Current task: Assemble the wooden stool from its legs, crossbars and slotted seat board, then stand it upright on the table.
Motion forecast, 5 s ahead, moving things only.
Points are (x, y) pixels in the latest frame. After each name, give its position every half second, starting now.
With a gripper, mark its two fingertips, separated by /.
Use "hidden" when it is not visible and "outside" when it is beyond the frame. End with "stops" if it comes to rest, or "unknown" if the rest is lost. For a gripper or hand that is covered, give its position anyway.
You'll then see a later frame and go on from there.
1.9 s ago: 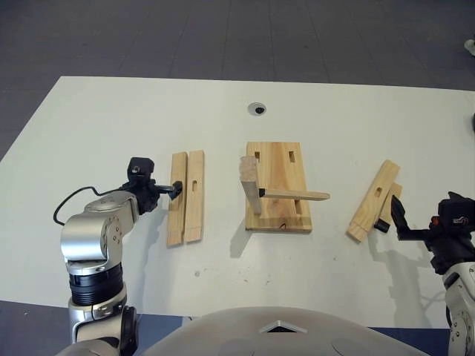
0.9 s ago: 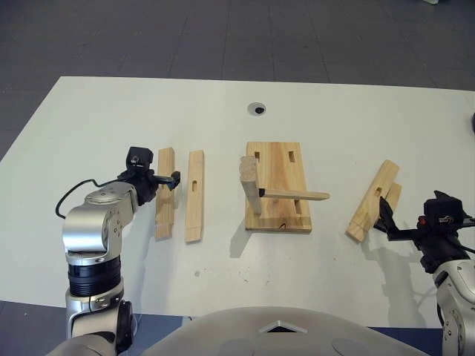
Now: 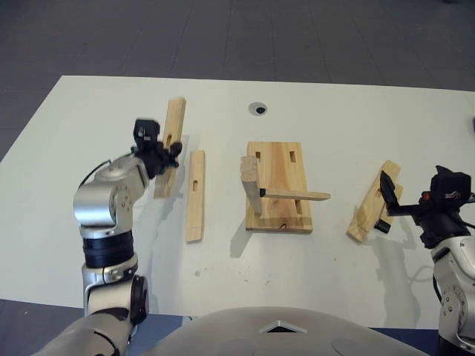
slotted wooden seat board: (277, 186) (277, 186) (277, 186) (277, 186) (277, 186) (277, 186) (277, 186) (278, 186) (280, 183) (281, 179) (282, 174)
wooden stool leg: (252, 185) (252, 185) (252, 185) (252, 185) (252, 185) (252, 185) (252, 185) (253, 182) (259, 175) (265, 171) (270, 168)
wooden crossbar with black tape: (295, 195) (295, 195) (295, 195) (295, 195) (295, 195) (295, 195) (295, 195) (296, 193) (300, 184) (303, 177) (306, 171)
wooden stool leg: (170, 147) (269, 33) (321, 46) (338, 55) (364, 62) (389, 71) (402, 86) (411, 98) (399, 112) (381, 130) (364, 148)
left gripper: (178, 145)/(162, 143) (298, 22)/(276, 0) (345, 50)/(325, 15) (344, 74)/(327, 41) (296, 74)/(282, 42) (259, 87)/(247, 55) (261, 149)/(254, 117) (265, 193)/(261, 163) (272, 179)/(265, 155) (278, 175)/(268, 152) (284, 171)/(271, 149)
right gripper: (382, 171)/(436, 165) (401, 0)/(456, 0) (371, 0)/(416, 0) (388, 0)/(416, 0) (427, 0)/(449, 0) (460, 4)/(474, 3) (468, 21)/(474, 19) (474, 34)/(474, 30) (450, 51)/(454, 47) (407, 83)/(418, 78) (365, 115)/(382, 109)

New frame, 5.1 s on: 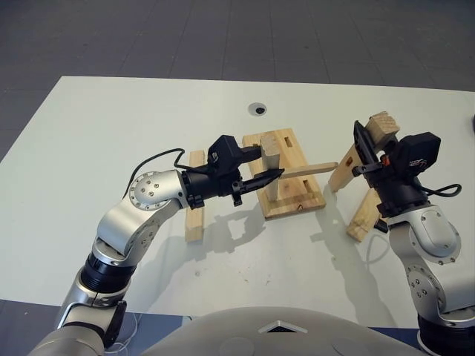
wooden stool leg: (361, 151) (353, 151) (344, 151) (346, 156) (347, 156) (355, 151) (354, 153) (350, 154) (345, 153) (339, 153) (338, 154)
left gripper: (285, 170)/(272, 148) (284, 169)/(270, 149) (284, 169)/(270, 150) (286, 170)/(271, 151) (286, 170)/(272, 151) (286, 171)/(272, 153) (286, 171)/(272, 153) (282, 171)/(267, 153) (278, 171)/(262, 154) stops
right gripper: (356, 121)/(375, 116) (347, 121)/(365, 116) (336, 121)/(354, 116) (335, 130)/(350, 124) (335, 131)/(350, 125) (347, 121)/(361, 117) (343, 126)/(357, 121) (340, 127)/(354, 122) (334, 125)/(348, 120) (329, 126)/(342, 121) (327, 127)/(341, 122)

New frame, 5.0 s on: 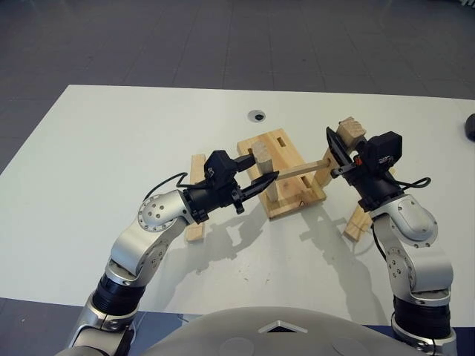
slotted wooden seat board: (281, 174) (281, 174) (280, 175) (278, 175) (278, 176) (278, 176) (278, 176) (277, 173) (277, 169) (277, 165) (277, 163)
wooden stool leg: (266, 171) (266, 171) (268, 169) (269, 168) (268, 168) (268, 168) (267, 168) (265, 165) (260, 159) (256, 154) (256, 154)
wooden crossbar with black tape: (301, 169) (303, 163) (305, 162) (306, 163) (306, 164) (305, 167) (304, 167) (302, 165) (299, 162) stops
wooden stool leg: (338, 154) (342, 139) (344, 138) (349, 142) (348, 146) (345, 151) stops
left gripper: (279, 172)/(263, 156) (279, 172)/(263, 156) (281, 172)/(267, 153) (281, 171)/(268, 152) (281, 171)/(267, 152) (281, 172)/(268, 152) (280, 171)/(267, 152) (285, 143)/(267, 124) (293, 96)/(268, 79) (301, 49)/(268, 34) (282, 48)/(265, 40)
right gripper: (327, 127)/(341, 122) (330, 111)/(344, 105) (332, 108)/(347, 103) (344, 109)/(357, 107) (345, 115)/(357, 112) (341, 124)/(354, 121) (338, 127)/(351, 124) (345, 107)/(357, 105) (359, 75)/(368, 74) (373, 44)/(379, 43) (370, 52)/(375, 51)

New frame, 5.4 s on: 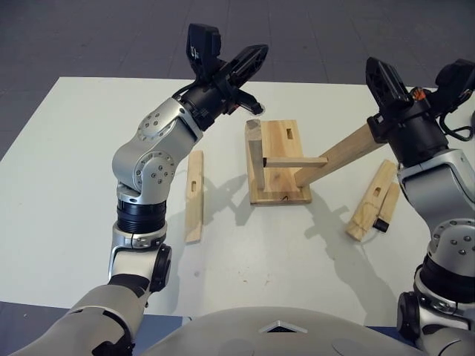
slotted wooden seat board: (277, 162) (278, 162) (281, 162) (282, 164) (281, 162) (275, 167) (277, 171) (276, 165) (272, 163) (273, 167) (275, 171)
wooden stool leg: (256, 154) (252, 145) (255, 147) (257, 150) (263, 150) (247, 147) (246, 149) (248, 146) (244, 137) (243, 141) (243, 148)
wooden crossbar with black tape: (295, 162) (292, 156) (294, 158) (296, 161) (301, 157) (285, 161) (285, 166) (287, 160) (283, 153) (282, 158) (282, 166)
wooden stool leg: (345, 153) (342, 152) (344, 154) (344, 156) (347, 148) (331, 158) (333, 164) (333, 155) (330, 149) (330, 156) (330, 165)
left gripper: (268, 47)/(263, 45) (263, 31)/(259, 30) (301, 53)/(297, 50) (288, 63)/(283, 60) (215, 64)/(211, 62) (228, 100)/(224, 97) (239, 118)/(234, 114) (223, 112)/(219, 109) (232, 100)/(227, 97) (240, 90)/(235, 87) (246, 80)/(242, 77)
right gripper: (368, 59)/(373, 57) (373, 56)/(377, 55) (359, 57)/(364, 56) (374, 67)/(379, 66) (455, 85)/(460, 83) (365, 127)/(369, 125) (339, 136)/(344, 133) (370, 135)/(374, 134) (353, 134)/(358, 132) (357, 112)/(367, 112) (371, 85)/(386, 88)

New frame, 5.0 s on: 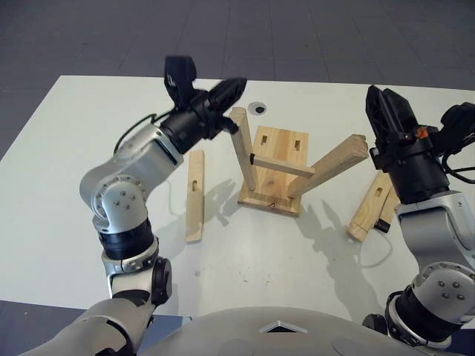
slotted wooden seat board: (275, 171) (275, 171) (276, 171) (278, 168) (279, 169) (280, 171) (266, 175) (248, 180) (242, 185) (242, 185) (256, 184)
wooden stool leg: (243, 148) (243, 149) (244, 152) (254, 154) (260, 159) (266, 163) (235, 152) (190, 135) (186, 130) (186, 130) (219, 115)
wooden crossbar with black tape: (282, 166) (282, 166) (284, 167) (293, 164) (298, 166) (303, 168) (267, 169) (213, 167) (196, 157) (196, 157) (217, 146)
wooden stool leg: (330, 165) (330, 165) (332, 165) (341, 156) (345, 156) (349, 155) (304, 169) (234, 188) (200, 188) (200, 188) (206, 168)
wooden stool leg: (194, 196) (194, 196) (194, 196) (194, 196) (194, 196) (194, 196) (189, 195) (179, 192) (165, 187) stops
left gripper: (246, 80)/(242, 77) (259, 12)/(254, 12) (284, 60)/(280, 58) (291, 58)/(287, 56) (289, 58)/(285, 55) (287, 57)/(283, 54) (267, 33)/(257, 31) (232, 1)/(209, 2) (186, 9)/(142, 10) (210, 106)/(180, 93) (239, 57)/(208, 47)
right gripper: (371, 85)/(386, 88) (423, 21)/(429, 19) (421, 28)/(426, 26) (422, 24)/(427, 22) (416, 26)/(421, 24) (410, 29)/(416, 27) (355, 92)/(370, 84) (290, 170)/(319, 156) (313, 148)/(358, 134) (318, 154)/(361, 145) (322, 160)/(366, 151)

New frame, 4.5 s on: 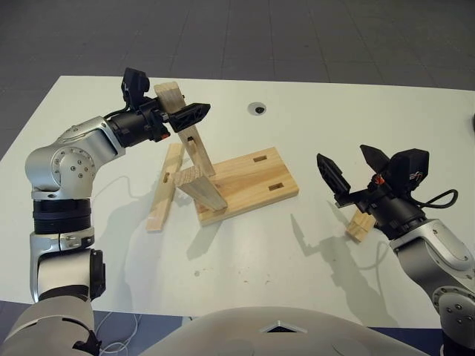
slotted wooden seat board: (242, 185) (256, 184) (259, 184) (248, 186) (243, 188) stops
wooden stool leg: (186, 130) (219, 115) (238, 105) stops
wooden crossbar with black tape: (196, 157) (217, 146) (225, 136) (214, 132) stops
wooden stool leg: (200, 188) (206, 168) (202, 151) (185, 142) (178, 139) stops
wooden stool leg: (373, 200) (373, 200) (373, 200) (373, 200) (373, 200) (373, 200) (373, 200) (364, 194) (355, 188) stops
wooden crossbar with black tape: (389, 208) (389, 208) (389, 208) (389, 208) (389, 208) (389, 208) (388, 205) (379, 201) (369, 197) stops
left gripper: (210, 106)/(180, 93) (239, 57)/(208, 47) (225, 30)/(191, 28) (171, 70)/(137, 69) (169, 138)/(140, 121) (190, 171)/(167, 144) (156, 120)/(120, 108) (162, 125)/(129, 111) (168, 131)/(138, 114) (169, 132)/(138, 117) (170, 134)/(140, 118)
right gripper: (318, 154)/(361, 145) (322, 160)/(366, 151) (308, 189)/(347, 173) (293, 211)/(326, 189) (325, 185)/(367, 173) (373, 176)/(422, 178) (384, 211)/(430, 211) (371, 203)/(417, 203) (358, 196)/(403, 195) (355, 197)/(399, 197) (348, 201)/(391, 201)

